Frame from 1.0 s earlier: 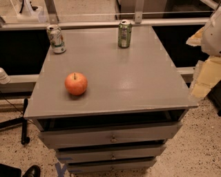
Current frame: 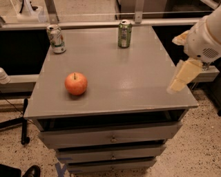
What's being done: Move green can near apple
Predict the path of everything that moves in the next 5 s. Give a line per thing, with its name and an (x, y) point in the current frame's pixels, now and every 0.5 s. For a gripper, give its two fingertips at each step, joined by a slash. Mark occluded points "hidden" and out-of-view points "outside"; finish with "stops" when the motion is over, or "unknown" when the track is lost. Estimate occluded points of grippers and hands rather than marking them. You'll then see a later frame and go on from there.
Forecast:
green soda can: (125, 34) (125, 34) (125, 34) (125, 34) (125, 34) (124, 33) (126, 32) (131, 31) (134, 29) (130, 32) (124, 37)
robot gripper: (170, 91)/(173, 41) (148, 77)/(159, 36) (128, 64)/(145, 34) (117, 55)/(135, 31) (111, 45)/(128, 25) (113, 34)/(120, 23) (116, 28)/(120, 22) (122, 26)/(125, 20) (125, 24)/(129, 18) (122, 26)/(125, 21) (115, 32)/(119, 25)

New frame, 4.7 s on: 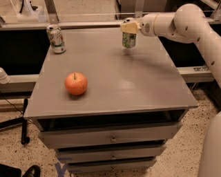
green soda can: (129, 33) (122, 40) (115, 46) (109, 53) (106, 58) (104, 63) (102, 64) (100, 65) (101, 68) (102, 71) (101, 71)
robot gripper: (121, 27)/(124, 21) (113, 34)/(117, 27) (105, 41)/(110, 33) (99, 47)/(104, 39) (96, 52)/(101, 44) (93, 57)/(98, 48) (90, 58)/(96, 50) (88, 60)/(95, 51) (85, 64)/(102, 49) (89, 65)/(116, 44) (105, 57)/(133, 36)

